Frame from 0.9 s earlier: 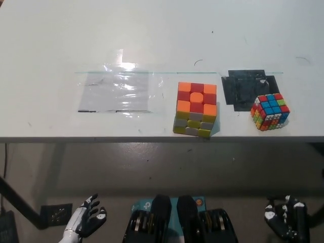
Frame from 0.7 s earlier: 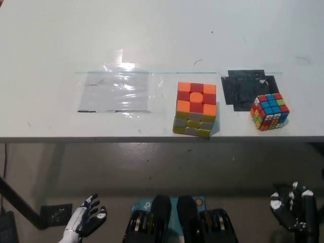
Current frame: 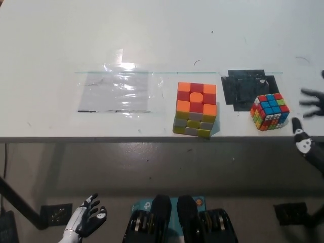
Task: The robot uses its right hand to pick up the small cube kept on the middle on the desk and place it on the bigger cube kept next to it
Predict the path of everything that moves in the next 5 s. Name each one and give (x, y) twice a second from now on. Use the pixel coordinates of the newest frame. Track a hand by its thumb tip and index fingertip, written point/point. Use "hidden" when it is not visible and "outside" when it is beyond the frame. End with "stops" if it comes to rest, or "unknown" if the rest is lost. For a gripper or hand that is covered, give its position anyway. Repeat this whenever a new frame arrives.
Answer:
small multicoloured puzzle cube: (270, 111) (270, 111) (270, 111) (269, 108) (263, 108) (259, 105) (258, 103) (261, 103) (259, 104) (255, 104) (254, 100)
left robot hand: (103, 207)/(97, 194) (103, 208)/(97, 195) (102, 208)/(97, 195) (102, 206)/(97, 193) (102, 202)/(96, 189) stops
right robot hand: (294, 118)/(301, 91) (259, 133)/(278, 72) (268, 124)/(270, 73) (261, 121)/(260, 77) (249, 119)/(251, 81) (246, 109)/(247, 85) (243, 108)/(244, 86) (244, 107)/(246, 89) (238, 108)/(247, 90) (234, 107)/(241, 90) (233, 102)/(238, 87)

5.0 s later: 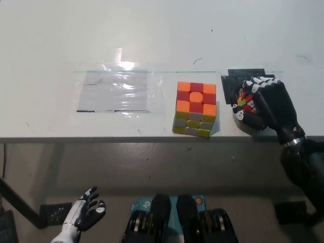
small multicoloured puzzle cube: (254, 100) (251, 81) (230, 60) (206, 78) (207, 85) (208, 89) (204, 89) (204, 89) (204, 89) (204, 90) (200, 89)
right robot hand: (233, 102)/(238, 87) (229, 82)/(228, 71) (208, 56)/(207, 49) (183, 75)/(182, 67) (184, 83)/(181, 70) (185, 86)/(183, 57) (174, 97)/(176, 53) (167, 109)/(168, 56) (171, 126)/(175, 68) (219, 156)/(238, 97) (271, 194)/(292, 156)

